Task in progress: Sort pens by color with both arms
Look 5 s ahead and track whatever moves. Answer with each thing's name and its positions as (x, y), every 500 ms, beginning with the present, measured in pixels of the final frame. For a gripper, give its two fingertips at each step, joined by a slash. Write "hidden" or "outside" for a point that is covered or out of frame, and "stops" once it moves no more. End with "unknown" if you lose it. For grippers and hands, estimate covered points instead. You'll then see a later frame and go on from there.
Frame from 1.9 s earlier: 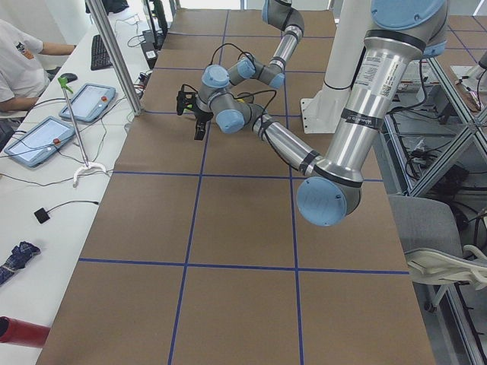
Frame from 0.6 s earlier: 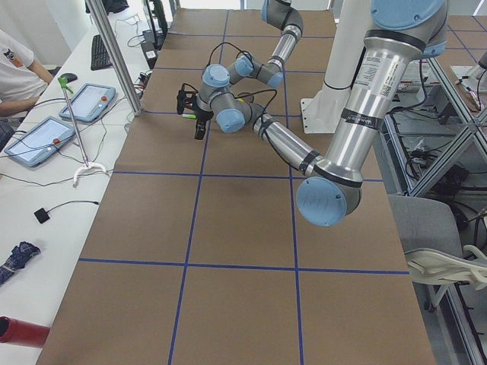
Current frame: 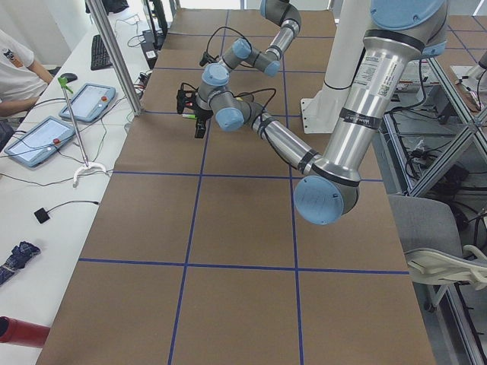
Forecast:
robot's left gripper: (198, 133)/(197, 114) (213, 117)/(210, 100) (226, 104)/(219, 90) (232, 97)/(225, 85) (240, 101)/(233, 90) (242, 101)/(234, 93) (242, 100)/(236, 92) (243, 101)/(237, 93) (242, 102)/(236, 95) stops
robot's right gripper: (198, 87)/(200, 82) (204, 59)/(207, 56) (205, 44)/(211, 41) stops

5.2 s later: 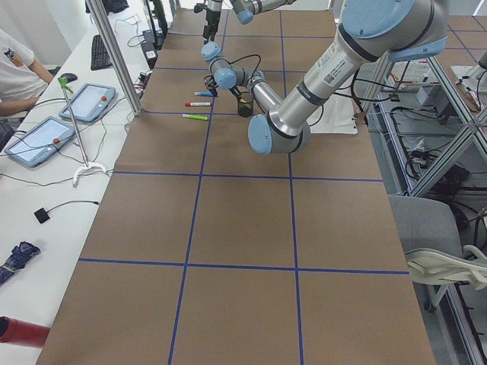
yellow marker pen: (244, 105) (239, 93) (232, 83) (215, 89) (197, 95) (191, 102) (192, 108) (189, 112) (185, 116) stops
robot's left gripper: (240, 99)/(239, 98) (239, 91)/(237, 89) (228, 79)/(227, 77) (206, 75)/(205, 73) (191, 89)/(190, 86) (195, 98)/(195, 95) (196, 106)/(195, 104) (189, 111)/(188, 108) (188, 114)/(187, 111) stops

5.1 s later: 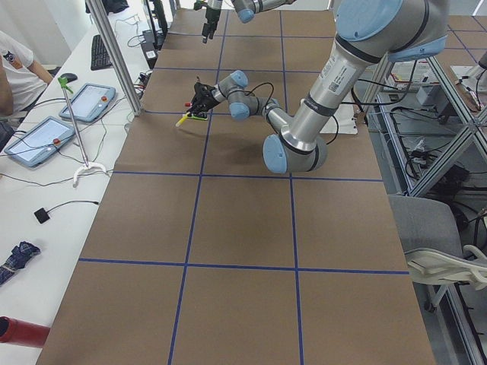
yellow marker pen: (185, 118) (188, 122) (191, 125) (192, 126) hidden hidden hidden hidden (192, 126) stops
robot's left gripper: (188, 116)/(188, 113) (192, 119)/(190, 109) (196, 114)/(193, 99) (197, 123)/(198, 108) (192, 162)/(199, 148) (192, 198)/(202, 180) (199, 226)/(209, 205) (208, 235)/(216, 212) stops
robot's right gripper: (205, 44)/(211, 40) (205, 44)/(211, 40) (205, 44)/(211, 40) (204, 42)/(209, 38) (208, 37)/(210, 32) (217, 25)/(216, 17) (226, 15)/(225, 8) (230, 14)/(228, 8) stops

